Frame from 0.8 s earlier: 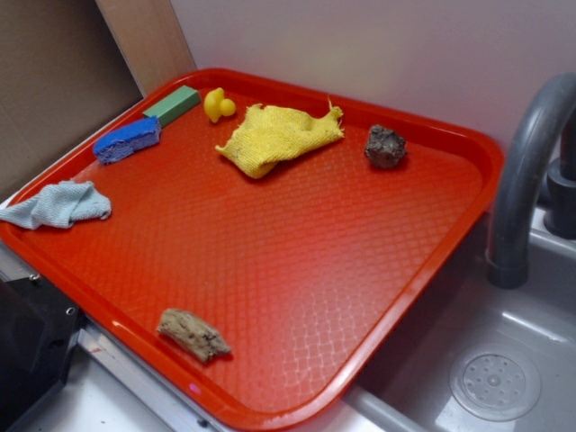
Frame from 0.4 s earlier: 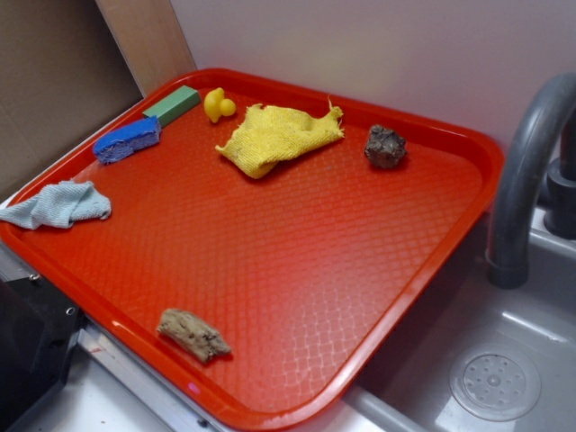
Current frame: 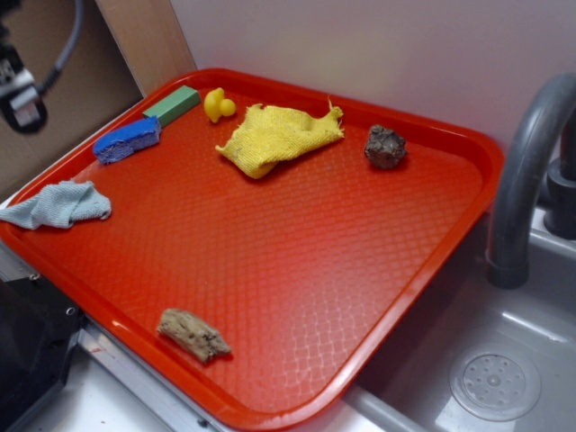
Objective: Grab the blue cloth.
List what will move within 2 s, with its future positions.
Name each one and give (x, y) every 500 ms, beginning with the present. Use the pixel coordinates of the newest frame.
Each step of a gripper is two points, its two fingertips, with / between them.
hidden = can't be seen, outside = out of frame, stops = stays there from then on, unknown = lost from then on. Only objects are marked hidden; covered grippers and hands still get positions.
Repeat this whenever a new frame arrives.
robot's right gripper: (3, 87)/(33, 112) (22, 152)/(40, 193) (49, 177)/(64, 219) (56, 185)/(65, 213) (58, 195)/(63, 209)

